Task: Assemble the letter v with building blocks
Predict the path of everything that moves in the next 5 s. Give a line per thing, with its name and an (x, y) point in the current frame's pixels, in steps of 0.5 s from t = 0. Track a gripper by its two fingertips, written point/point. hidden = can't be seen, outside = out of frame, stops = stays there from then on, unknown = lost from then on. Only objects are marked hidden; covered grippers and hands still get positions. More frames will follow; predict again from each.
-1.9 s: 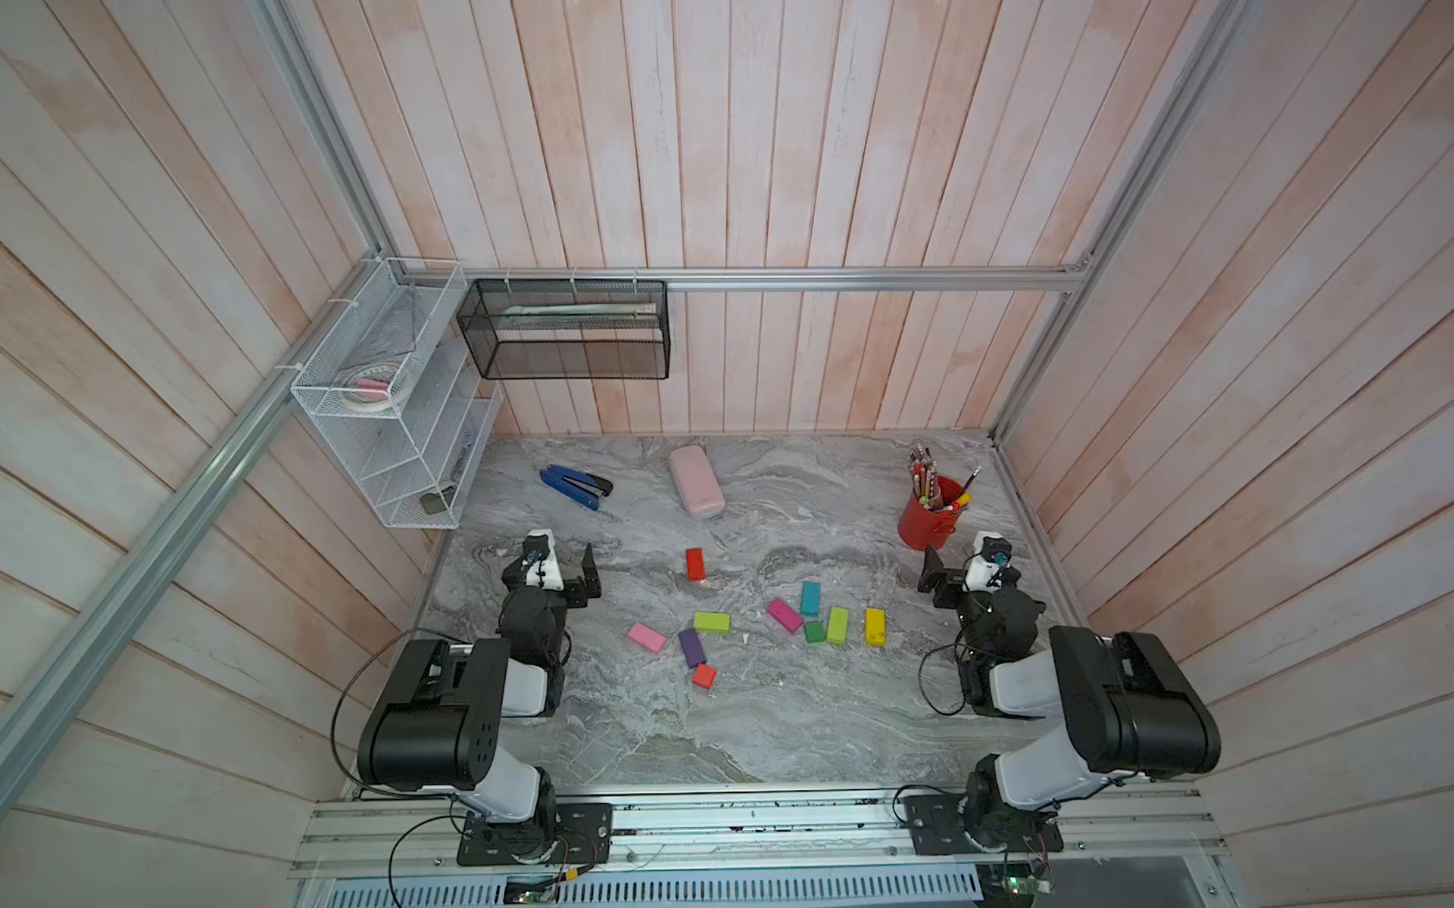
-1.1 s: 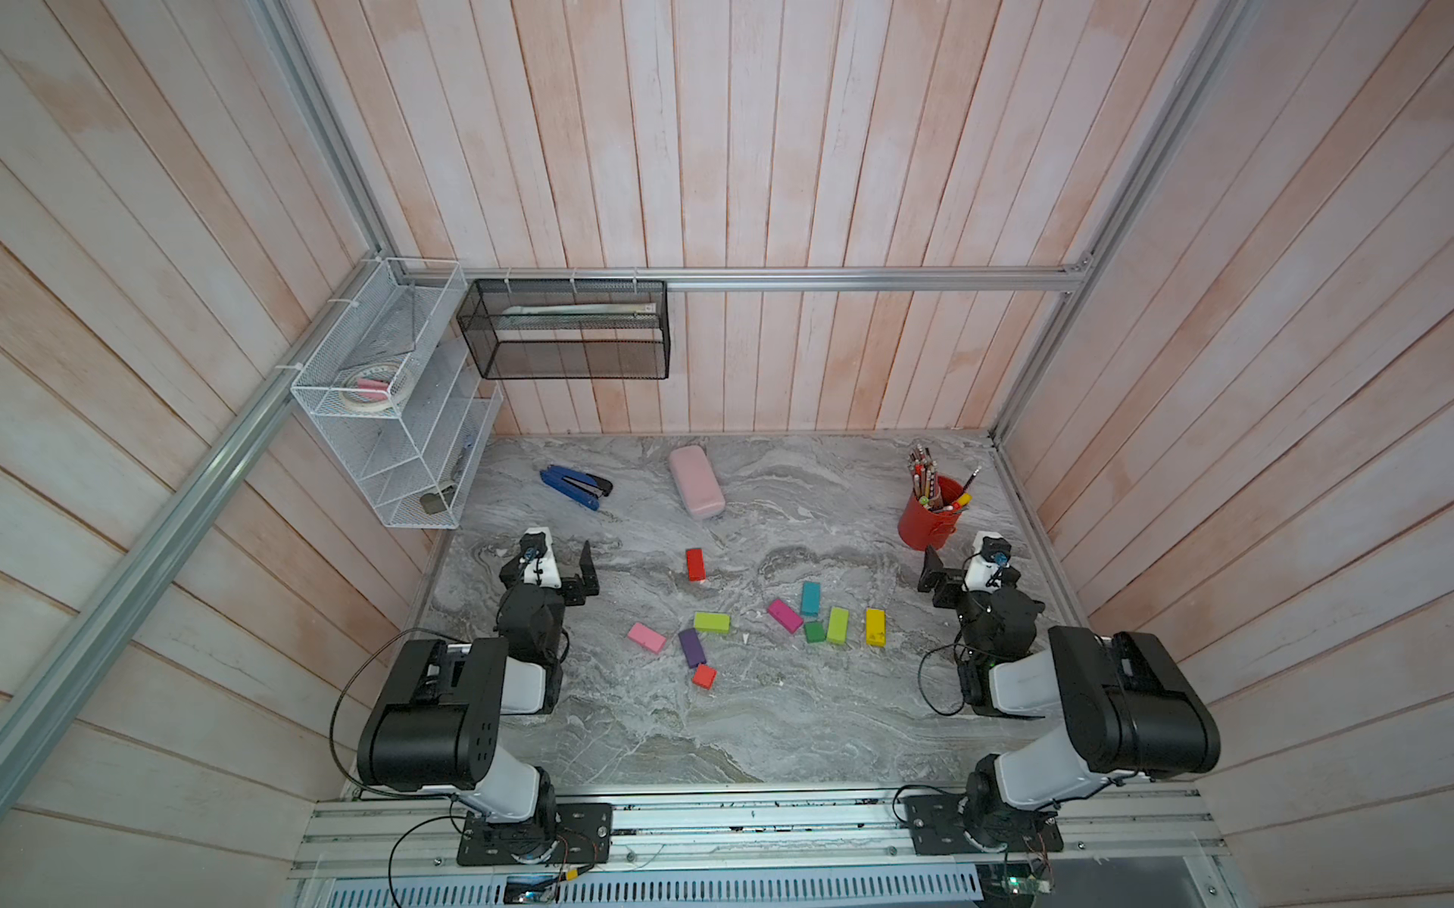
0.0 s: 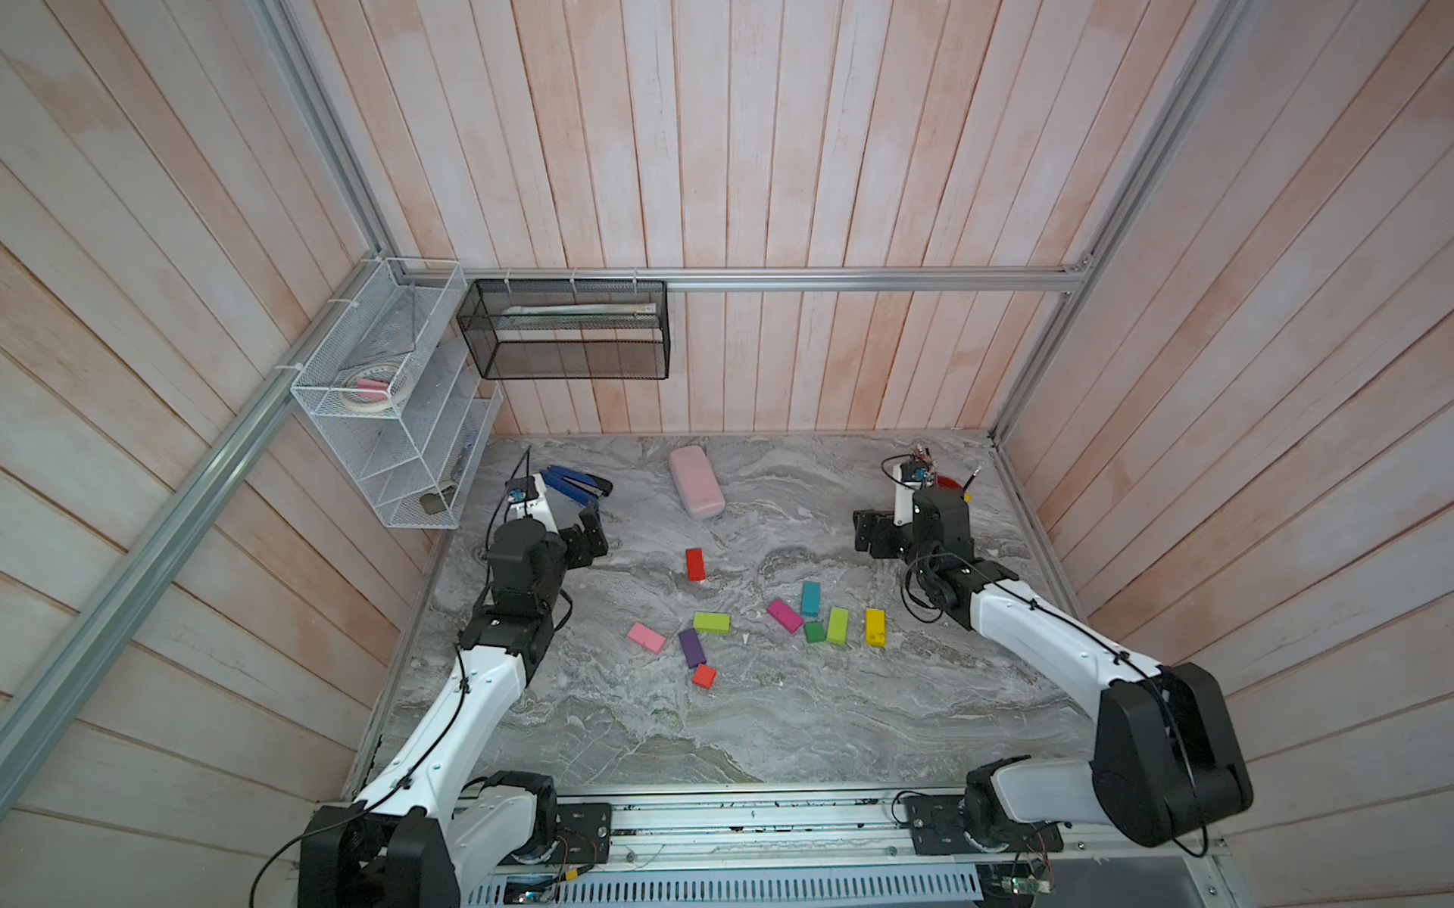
robot's left gripper: (540, 518)/(595, 506) (572, 548)/(613, 535) (598, 576)/(626, 564) (616, 583)/(639, 570) (620, 585)/(642, 570) (623, 589)/(643, 575) (627, 595)/(645, 581) (639, 596)/(650, 586) (648, 586)/(650, 584) stops
robot's right gripper: (855, 514)/(900, 513) (735, 539)/(771, 532) (695, 548)/(723, 540) (677, 567)/(703, 557) (681, 566)/(691, 560) (668, 574)/(678, 566) (666, 580)/(686, 565) (720, 596)/(741, 577) (704, 622)/(721, 600) (703, 627)/(710, 615) (703, 618)/(711, 607)

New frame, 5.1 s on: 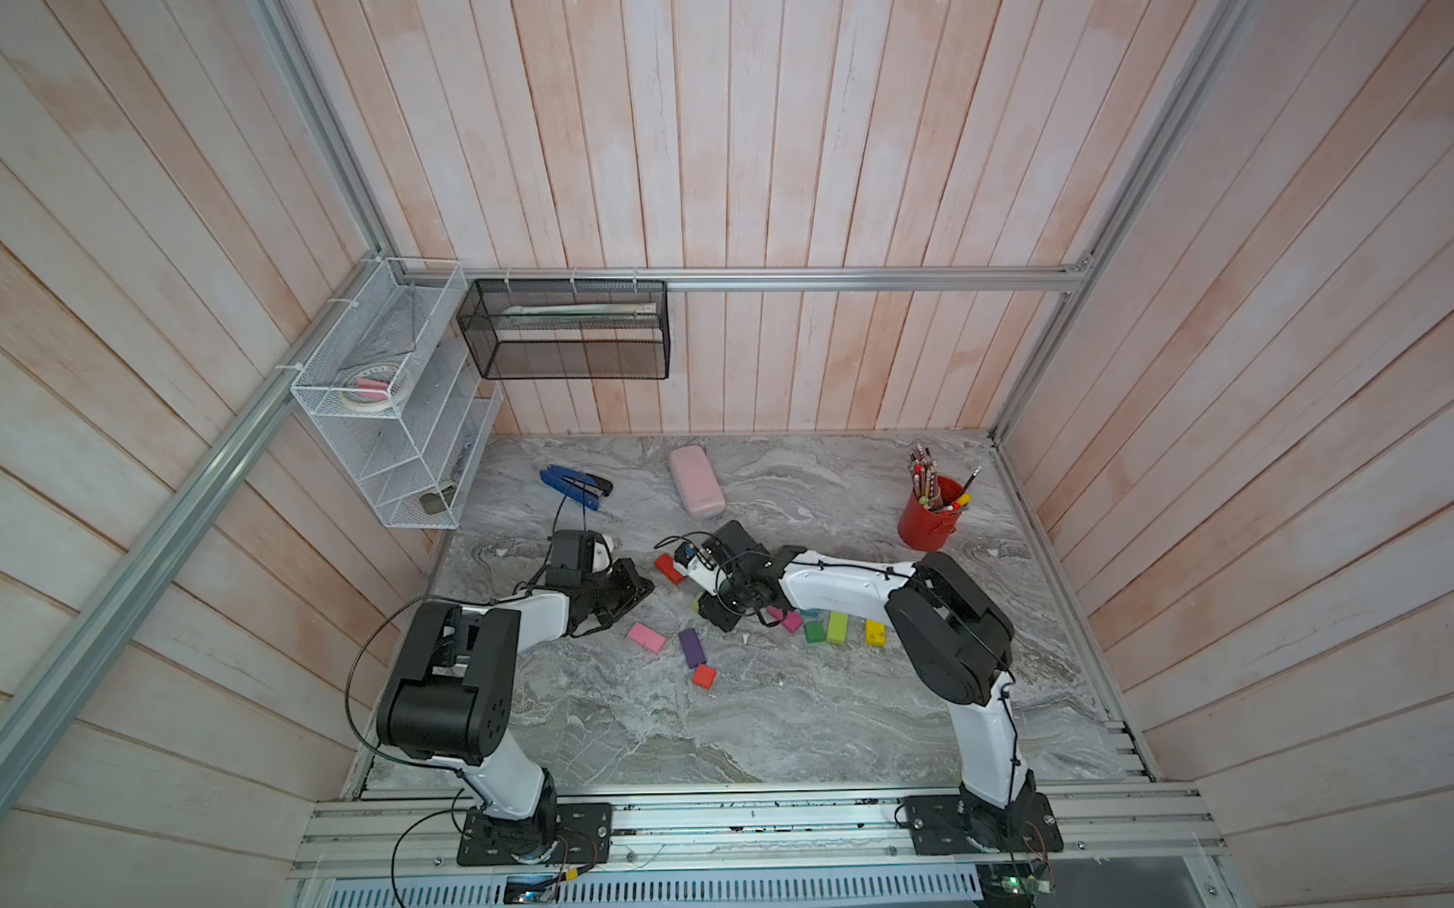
robot's right gripper: (701, 612)/(709, 602) (692, 598)/(701, 589) (685, 593)/(695, 584) (685, 591)/(695, 582) (684, 593)/(699, 581) (726, 579)/(726, 579) (712, 603)/(712, 603) (710, 610)/(710, 610) (706, 606)/(706, 606) (702, 606)/(702, 606) (702, 621)/(712, 614)

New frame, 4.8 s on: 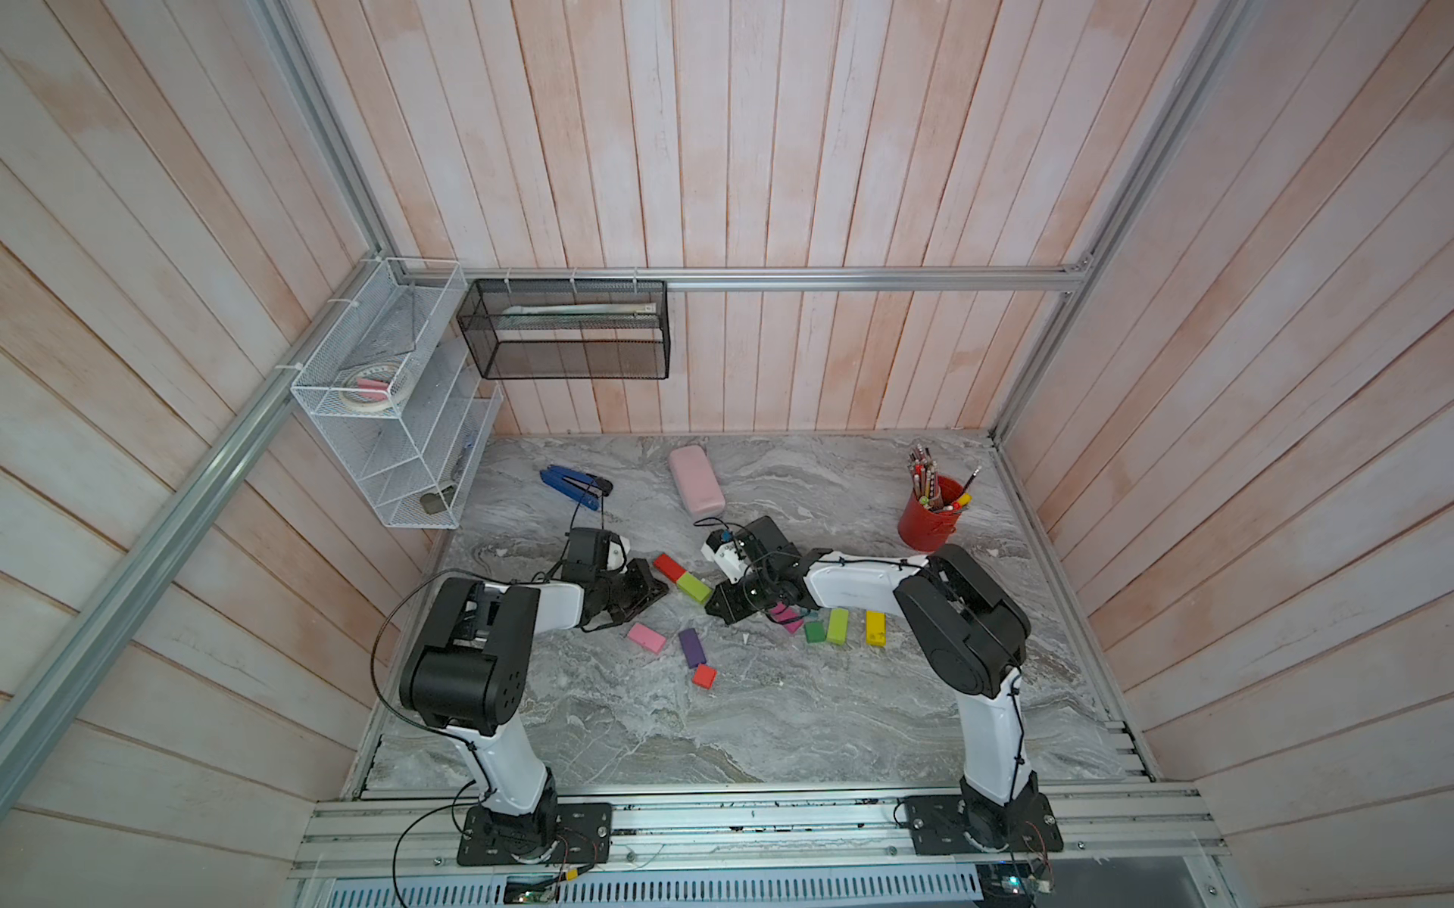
robot's left gripper: (667, 589)/(667, 589) (650, 590)/(662, 581) (630, 637)/(647, 626) (627, 648)/(644, 637) (639, 640)/(648, 635) (659, 620)/(667, 615) (669, 602)/(675, 598) (676, 598)/(681, 595) (678, 602)/(682, 599) (681, 603)/(684, 601) (693, 610)/(693, 610)
robot's right gripper: (705, 610)/(707, 609) (699, 652)/(715, 634) (693, 686)/(716, 652) (692, 683)/(707, 658) (721, 671)/(729, 658) (724, 614)/(734, 604) (714, 599)/(723, 589) (713, 601)/(722, 591) (713, 607)/(722, 597) (720, 608)/(739, 593) (745, 615)/(745, 615)

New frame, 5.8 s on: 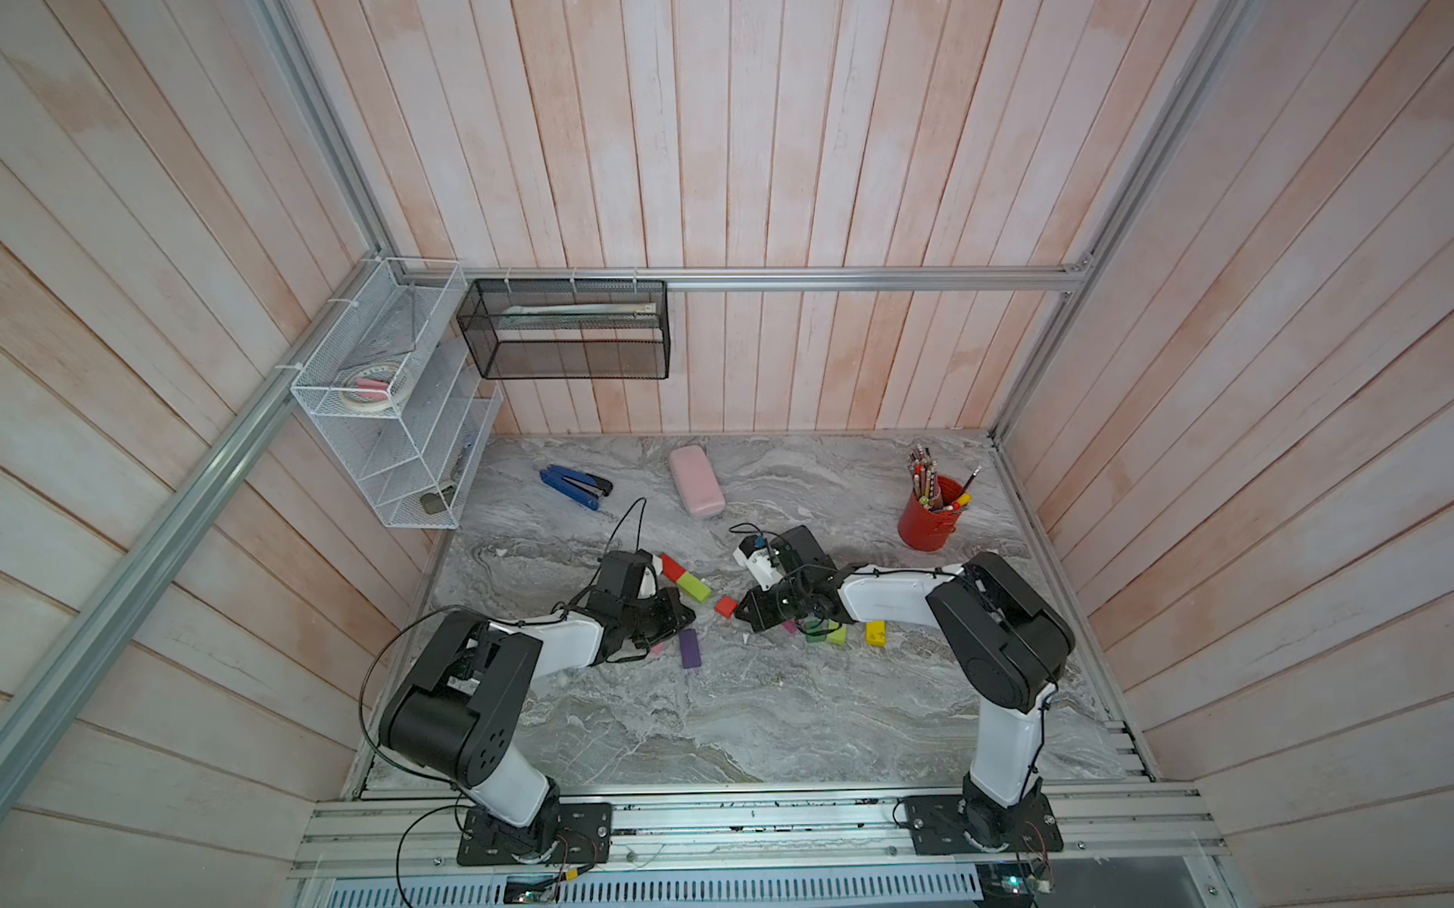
robot's left gripper: (694, 616)/(694, 616) (693, 618)/(693, 618) (694, 617)/(694, 617) (694, 617)/(694, 617) (695, 616)/(695, 616) (696, 616)/(696, 616) (698, 614)/(698, 614) (682, 596)/(689, 592) (634, 642)/(656, 629) stops
robot's right gripper: (735, 614)/(735, 614) (730, 613)/(730, 613) (724, 611)/(724, 611) (720, 613)/(720, 613) (724, 614)/(724, 614) (728, 607)/(728, 607) (726, 605)/(726, 605) (720, 626)/(731, 619) (688, 647)/(708, 628) (673, 651)/(693, 629) (675, 652)/(694, 632)

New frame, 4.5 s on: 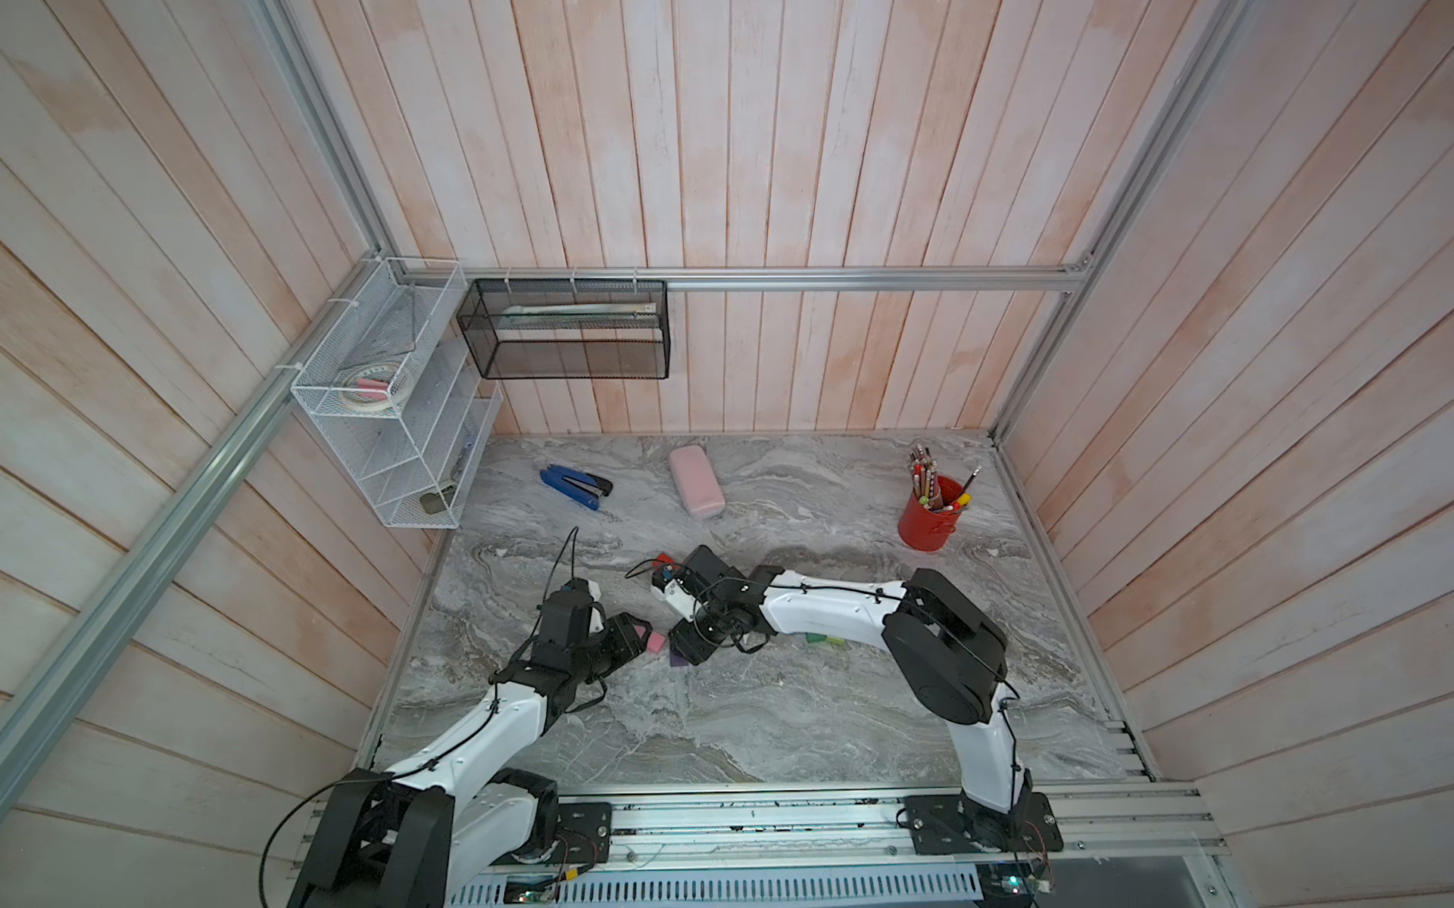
robot's left gripper: (628, 642)/(650, 628) (631, 645)/(652, 631) (643, 637)/(657, 628) (642, 634)/(651, 629) (631, 628)/(641, 623) (625, 628)/(636, 623) (625, 629)/(636, 624) (626, 629)/(637, 625) (635, 629)/(648, 625) (635, 630)/(645, 626) (636, 614)/(644, 612)
robot's right gripper: (673, 651)/(693, 629) (675, 652)/(694, 632) (705, 649)/(722, 630) (668, 634)/(688, 622) (654, 642)/(680, 634) (659, 644)/(685, 636) (648, 649)/(674, 640) (654, 655)/(676, 645) (668, 654)/(687, 643) (665, 648)/(676, 639) (694, 583)/(706, 579)

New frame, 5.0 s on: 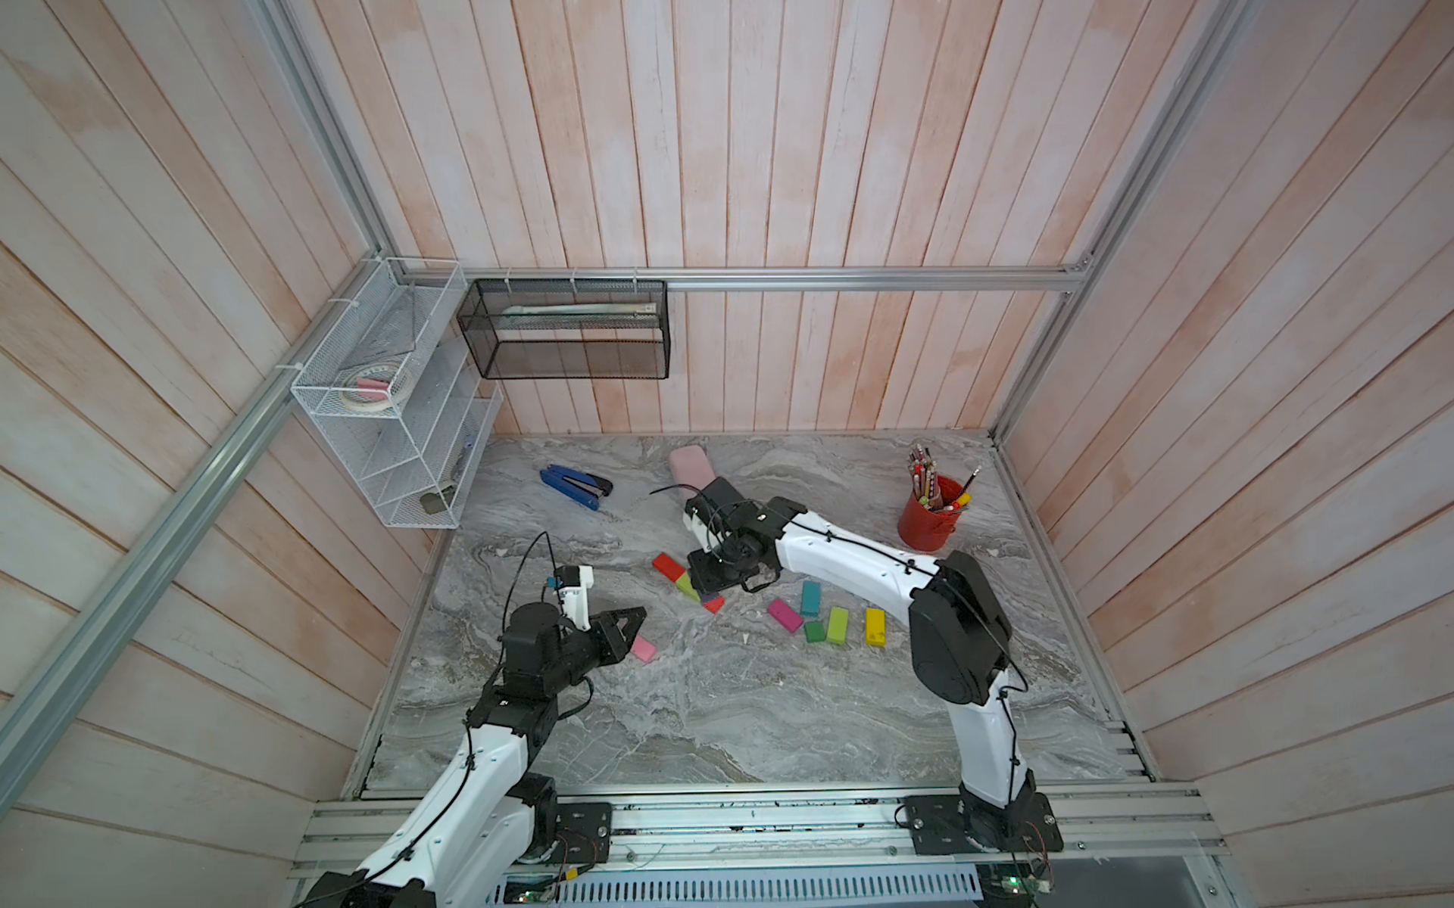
robot's left gripper: (636, 614)/(644, 612) (649, 611)/(653, 609) (685, 620)/(687, 619) (688, 624)/(688, 624) (688, 617)/(688, 617) (698, 617)/(698, 617) stops
robot's right gripper: (694, 583)/(706, 579) (717, 561)/(729, 560) (736, 556)/(748, 557) (733, 563)/(745, 565) (735, 553)/(755, 557) (757, 563)/(757, 563) (748, 585)/(748, 585) (744, 587)/(744, 587) (754, 552)/(754, 552) (744, 550)/(744, 550) (741, 557)/(741, 557)

